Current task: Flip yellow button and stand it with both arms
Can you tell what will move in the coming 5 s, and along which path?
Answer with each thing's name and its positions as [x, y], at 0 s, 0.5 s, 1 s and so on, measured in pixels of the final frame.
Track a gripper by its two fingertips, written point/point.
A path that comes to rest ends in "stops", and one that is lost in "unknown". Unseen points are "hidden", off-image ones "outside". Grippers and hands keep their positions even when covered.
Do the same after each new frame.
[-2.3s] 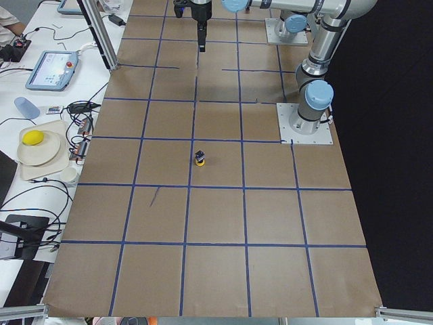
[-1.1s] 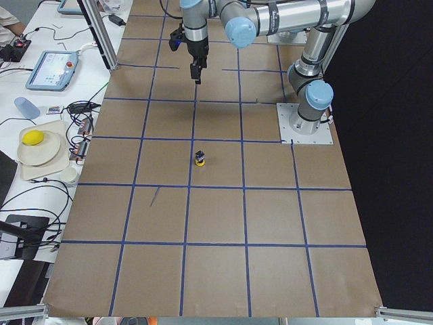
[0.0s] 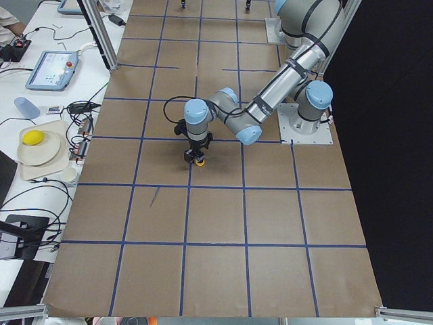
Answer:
yellow push button with black body: [200, 158] [197, 157] [192, 124] [198, 73] [208, 20] hidden hidden hidden hidden hidden hidden
robot's left gripper: [194, 163]/[206, 151] [196, 160]/[202, 155] [188, 132]/[193, 126] [200, 82]/[203, 74] [204, 34]/[206, 25] [206, 5]/outside outside stops

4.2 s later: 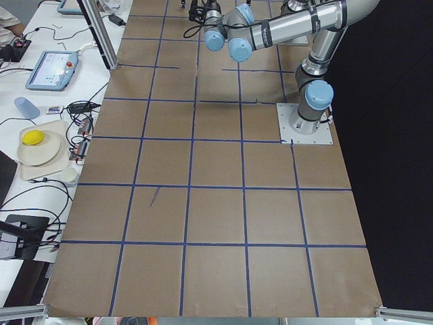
robot's left gripper: outside outside outside outside outside [206, 2]/outside [205, 8]/outside [206, 31]/[208, 9] [201, 59]/[203, 40] [198, 60]/[200, 46] [199, 55]/[200, 42]

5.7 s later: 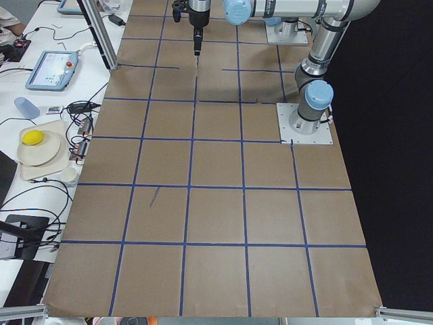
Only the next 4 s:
robot's right gripper: [206, 2]/outside [210, 2]/[205, 0] [212, 2]/[207, 0] [214, 1]/outside outside outside outside outside outside

